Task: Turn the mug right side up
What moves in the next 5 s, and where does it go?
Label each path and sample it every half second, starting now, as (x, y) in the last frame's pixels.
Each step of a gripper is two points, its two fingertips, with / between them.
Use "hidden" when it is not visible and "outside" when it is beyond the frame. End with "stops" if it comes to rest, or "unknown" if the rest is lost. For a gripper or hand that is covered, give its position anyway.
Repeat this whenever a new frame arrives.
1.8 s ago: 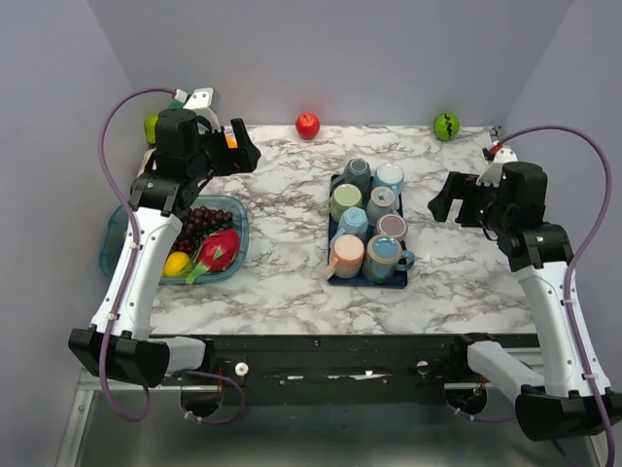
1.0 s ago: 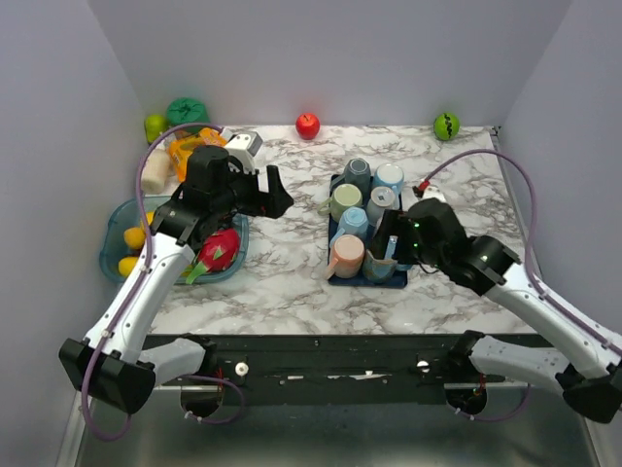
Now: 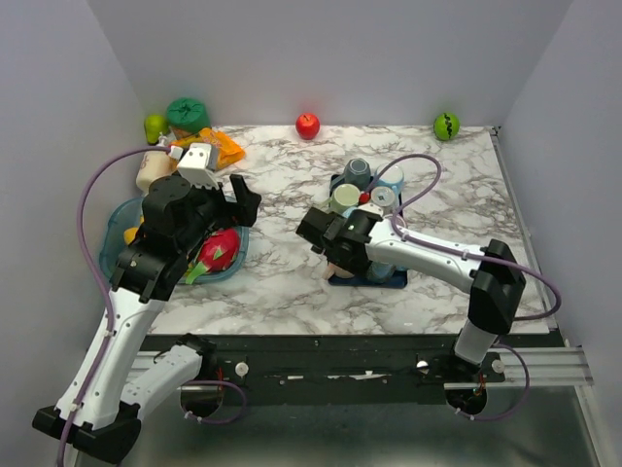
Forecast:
peach pink mug: (346, 256) (346, 256) (349, 257) (348, 256) (343, 249) (328, 198) (315, 163) (312, 150) (306, 150) stops
robot's left gripper: (225, 191)/(260, 196) (222, 196)/(257, 200) (219, 197)/(255, 200) (214, 197)/(250, 200) (211, 199)/(247, 201) (229, 202)/(262, 205) (278, 203)/(297, 208) (292, 193)/(299, 197) (298, 185)/(299, 187) (300, 183)/(300, 183) (302, 182)/(302, 183)
robot's right gripper: (326, 249)/(354, 266) (329, 258)/(346, 271) (332, 261)/(344, 271) (338, 266)/(338, 267) (332, 260)/(333, 261) (323, 219)/(325, 220) (309, 188)/(311, 188) (305, 180)/(306, 181) (301, 182)/(302, 182) stops

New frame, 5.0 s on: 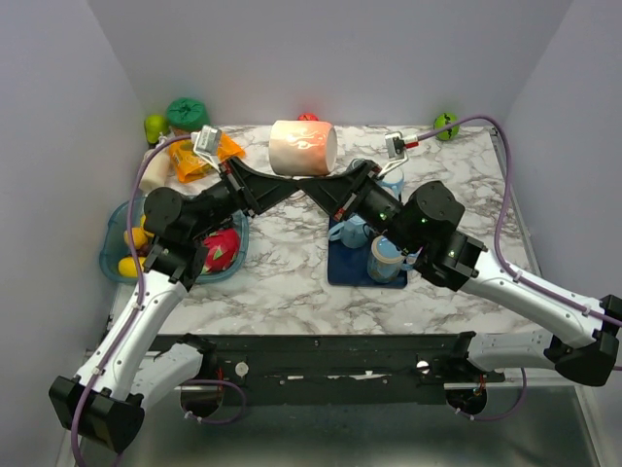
peach pink mug: (302, 150) (312, 165) (281, 168) (273, 173) hidden hidden (257, 176) stops
robot's left gripper: (302, 182)/(302, 183) (304, 187)/(306, 186) (273, 181)/(277, 181) (268, 178)/(272, 178) (255, 183)/(259, 183) (248, 186)/(267, 187) (231, 159)/(263, 158) (211, 156)/(241, 147) (220, 175)/(249, 167) stops
robot's right gripper: (299, 180)/(301, 180) (321, 190)/(340, 196) (351, 210)/(380, 216) (351, 223)/(386, 225) (354, 224)/(388, 226) (354, 229)/(388, 230) (347, 225)/(381, 226) (328, 218)/(353, 231) (330, 224)/(345, 240) (342, 223)/(352, 240) (346, 230)/(348, 233)

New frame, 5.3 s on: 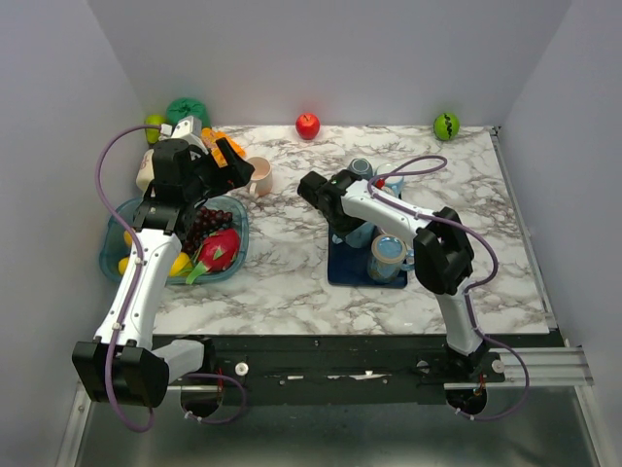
light blue faceted mug: (357, 231) (356, 231) (356, 231) (356, 228) (355, 220) (347, 195) (344, 158) (338, 141) (335, 140) (332, 140) (329, 141)
robot's left gripper: (224, 176)/(252, 167) (225, 176)/(253, 167) (225, 177)/(253, 168) (225, 178)/(253, 169) (225, 178)/(252, 169) (262, 189)/(283, 183) (302, 190)/(317, 186) (318, 175)/(321, 173) (326, 168)/(324, 165) (327, 165)/(326, 164) (322, 157)/(324, 156)
robot's right gripper: (345, 229)/(347, 232) (344, 227)/(349, 235) (344, 229)/(349, 237) (345, 232)/(345, 232) (347, 226)/(347, 227) (345, 203)/(346, 204) (337, 176)/(338, 176) (330, 164)/(331, 164) (324, 161)/(324, 161) (324, 163)/(325, 163) (334, 169)/(352, 173)

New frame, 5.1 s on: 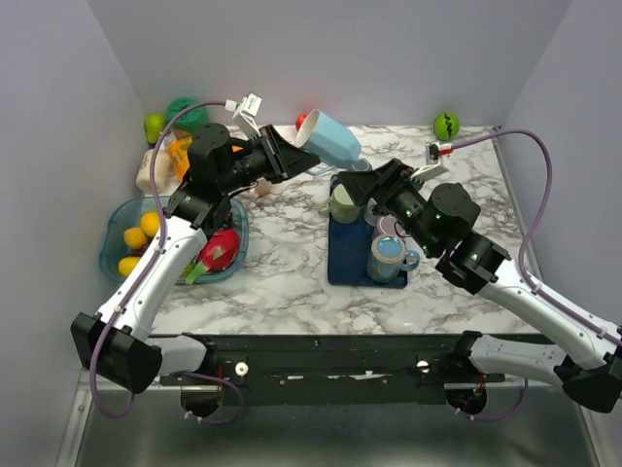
light blue faceted mug: (328, 141) (305, 163) (292, 173) stops
blue butterfly mug: (388, 260) (388, 260) (388, 260) (388, 260) (388, 260) (388, 260) (388, 260) (384, 258) (371, 256) (365, 256) (364, 254)
robot's left gripper: (317, 158)/(319, 158) (287, 174)/(291, 173) (287, 181)/(291, 181) (291, 181)/(294, 181) (282, 181)/(301, 182) (277, 164)/(304, 165) (277, 160)/(306, 161) (276, 164)/(306, 165) (272, 169)/(301, 171) (269, 173)/(298, 175) (267, 176)/(297, 177)
robot's right gripper: (341, 173)/(361, 178) (361, 196)/(389, 205) (364, 218)/(395, 225) (372, 222)/(404, 229) (373, 227)/(406, 233) (383, 243)/(418, 242) (382, 262)/(411, 249) (380, 266)/(404, 247) (367, 260)/(391, 249) (357, 256)/(384, 246) (367, 268)/(388, 253)

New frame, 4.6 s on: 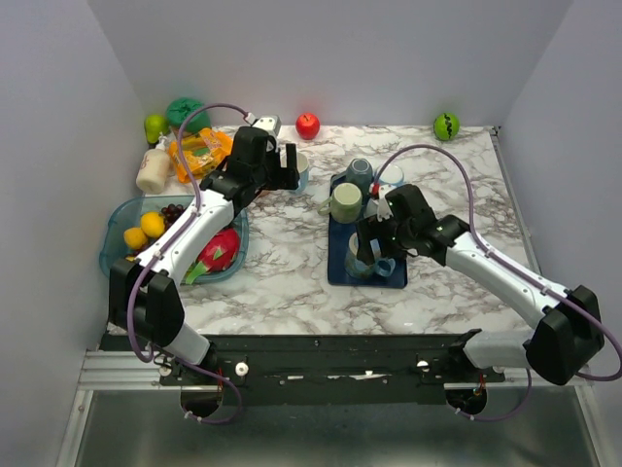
blue butterfly mug: (364, 256) (363, 254) (362, 251) (362, 246) (368, 230) (374, 182) (378, 131) (372, 122) (368, 117) (369, 114) (375, 114)
robot's left gripper: (268, 174)/(298, 176) (267, 176)/(297, 177) (265, 178)/(295, 178) (264, 176)/(294, 177) (268, 176)/(297, 177) (288, 188)/(311, 192) (325, 170)/(335, 182) (357, 140)/(358, 150) (365, 143)/(363, 152) (370, 143)/(367, 148) (370, 144)/(369, 145)
robot's right gripper: (358, 256)/(385, 245) (368, 268)/(385, 255) (368, 266)/(380, 257) (373, 260)/(377, 257) (380, 248)/(384, 245) (381, 205)/(386, 203) (383, 160)/(388, 157) (376, 154)/(380, 151) (376, 145)/(380, 141) stops

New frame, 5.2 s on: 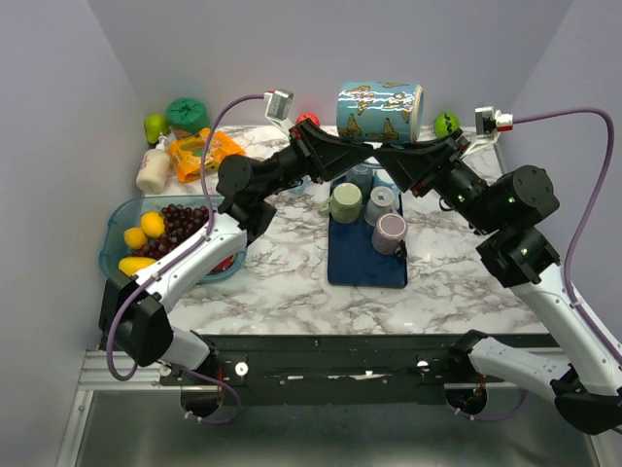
blue butterfly mug: (379, 115) (359, 124) (306, 170) (279, 207) (268, 212) hidden (263, 218) stops
robot's left gripper: (370, 145)/(370, 146) (344, 149)/(348, 150) (289, 189)/(294, 190) (268, 218)/(272, 220) (257, 225)/(261, 226) (250, 222)/(266, 224) (244, 195)/(272, 196) (250, 175)/(284, 178) (254, 173)/(288, 177) stops
robot's right gripper: (374, 150)/(381, 144) (378, 168)/(398, 165) (378, 182)/(400, 184) (371, 188)/(393, 191) (366, 196)/(389, 199) (366, 205)/(392, 209) (380, 223)/(409, 226) (386, 244)/(412, 244) (382, 248)/(400, 246) (388, 251)/(391, 250) (390, 251)/(393, 250)

